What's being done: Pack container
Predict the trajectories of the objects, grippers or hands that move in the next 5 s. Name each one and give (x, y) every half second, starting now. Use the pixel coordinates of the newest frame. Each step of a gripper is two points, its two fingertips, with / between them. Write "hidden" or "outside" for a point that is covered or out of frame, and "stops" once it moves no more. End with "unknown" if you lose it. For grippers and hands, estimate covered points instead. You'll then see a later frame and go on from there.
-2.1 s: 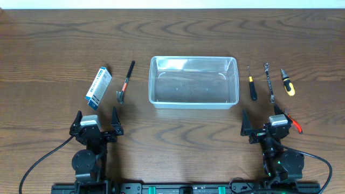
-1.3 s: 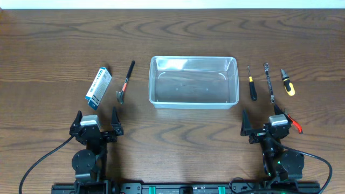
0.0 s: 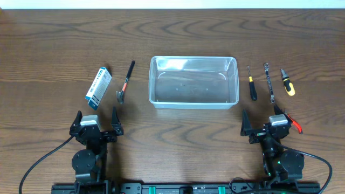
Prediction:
robot's right gripper: (245, 111)/(273, 106) (245, 111)/(273, 106) (250, 106)/(280, 102) (271, 66)/(308, 65) (279, 53)/(313, 52) (272, 66)/(300, 65) (270, 74)/(285, 72) (263, 88)/(277, 87) stops

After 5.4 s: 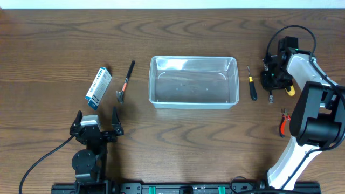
silver wrench: (268, 83) (268, 83) (270, 77) (267, 50) (233, 61) (204, 76) (199, 90) (198, 94) stops
robot's right gripper: (266, 88)/(271, 88) (268, 88)/(269, 88) (272, 82)/(272, 82) (265, 49)/(266, 49) (216, 62)/(217, 62) (203, 82)/(203, 81) (203, 94)/(203, 93) (201, 96)/(203, 89) (211, 57)/(220, 51) (256, 60)/(268, 58) (249, 80)/(260, 78)

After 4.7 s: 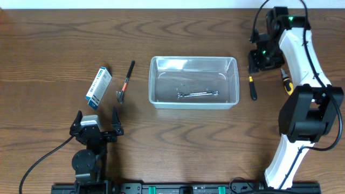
thin black-handled screwdriver: (252, 85) (252, 85) (252, 85) (255, 77) (259, 55) (232, 49) (206, 65) (198, 81) (194, 87) (194, 89) (194, 90)
robot's right gripper: (250, 72)/(262, 70) (247, 90)/(257, 88) (250, 92)/(256, 91) (254, 91)/(257, 91) (259, 65)/(262, 64) (224, 55)/(226, 52) (204, 72)/(206, 69) (200, 86)/(201, 84) (199, 94)/(202, 85) (201, 73)/(209, 62) (280, 53)/(298, 50)

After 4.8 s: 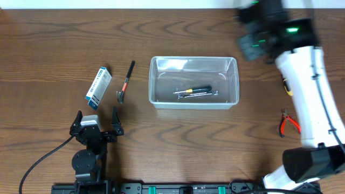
stubby yellow and black screwdriver: (288, 83) (288, 83) (288, 83) (288, 83) (288, 83) (286, 83) (286, 82) (283, 64) (263, 43) (222, 55) (190, 67)
robot's right gripper: (247, 47)/(264, 39) (299, 66)/(316, 67) (287, 79)/(302, 79) (285, 79)/(299, 78) (280, 89)/(293, 88) (281, 90)/(290, 89) (283, 90)/(288, 89) (287, 72)/(292, 72) (253, 37)/(258, 34) (195, 55)/(198, 49) (195, 76)/(196, 71)

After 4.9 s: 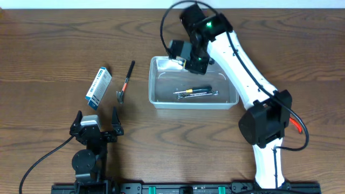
stubby yellow and black screwdriver: (190, 65) (191, 78) stops
robot's right gripper: (193, 71)/(194, 66) (198, 92)/(200, 87) (196, 95)/(201, 80) (195, 80)/(205, 64) (248, 64)/(263, 61) (271, 74)/(288, 75) (280, 109)/(294, 114) (278, 117)/(291, 122) (278, 119)/(290, 124) (279, 119)/(293, 126) (278, 120)/(288, 125)

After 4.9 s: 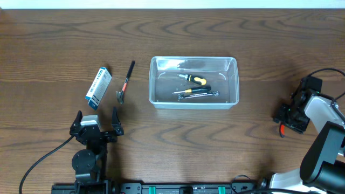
red-handled pliers: (290, 123) (288, 123) (289, 120) (293, 93) (265, 60) (218, 58) (201, 77) (200, 90) (199, 96) stops
robot's right gripper: (277, 121)/(290, 127) (282, 121)/(282, 121) (281, 122)/(281, 122) (291, 89)/(291, 89) (259, 53)/(260, 53) (204, 62)/(205, 61) (197, 76)/(198, 75) (200, 102)/(202, 99) (198, 102)/(206, 92) (218, 48)/(246, 37) (277, 42)/(309, 44)

